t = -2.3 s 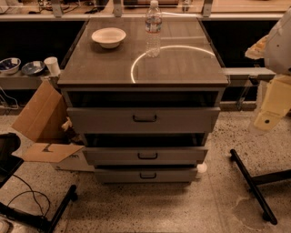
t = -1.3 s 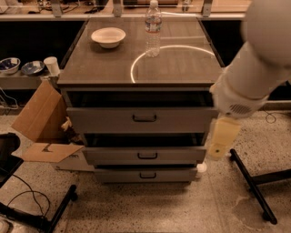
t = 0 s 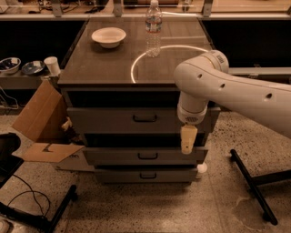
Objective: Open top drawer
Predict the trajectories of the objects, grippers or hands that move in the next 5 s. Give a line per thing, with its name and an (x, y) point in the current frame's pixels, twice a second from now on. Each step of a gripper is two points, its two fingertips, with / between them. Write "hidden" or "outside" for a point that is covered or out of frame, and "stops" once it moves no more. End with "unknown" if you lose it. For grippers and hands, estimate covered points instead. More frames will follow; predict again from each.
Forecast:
grey top drawer with black handle: (144, 91) (144, 91) (144, 91) (144, 97) (143, 106) (143, 109) (143, 112) (143, 115) (144, 118) (144, 120) (144, 121)
robot gripper with yellow fingers: (186, 153)/(186, 108) (182, 148)/(183, 107) (178, 143)/(180, 106) (184, 142)/(185, 124) (187, 141)/(187, 134) (190, 147)/(190, 141) (193, 152)/(193, 146) (195, 157)/(195, 151) (198, 162)/(198, 156) (199, 166)/(199, 160) (199, 167)/(199, 160)

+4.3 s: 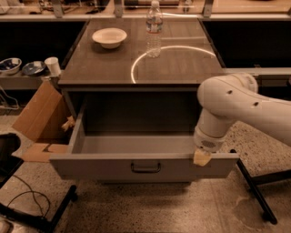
grey top drawer with black handle: (144, 120) (144, 121) (144, 121) (144, 121) (144, 121) (144, 122) (143, 127) (143, 130) (143, 137) (143, 144) (143, 146)
robot gripper with yellow fingers: (199, 166)/(199, 159) (199, 166)/(199, 160) (198, 167)/(198, 160) (197, 179)/(198, 147) (198, 190)/(200, 145) (200, 196)/(202, 154) (204, 190)/(204, 173) (206, 187)/(206, 177) (208, 197)/(208, 189) (212, 210)/(212, 202) (213, 213)/(213, 205)

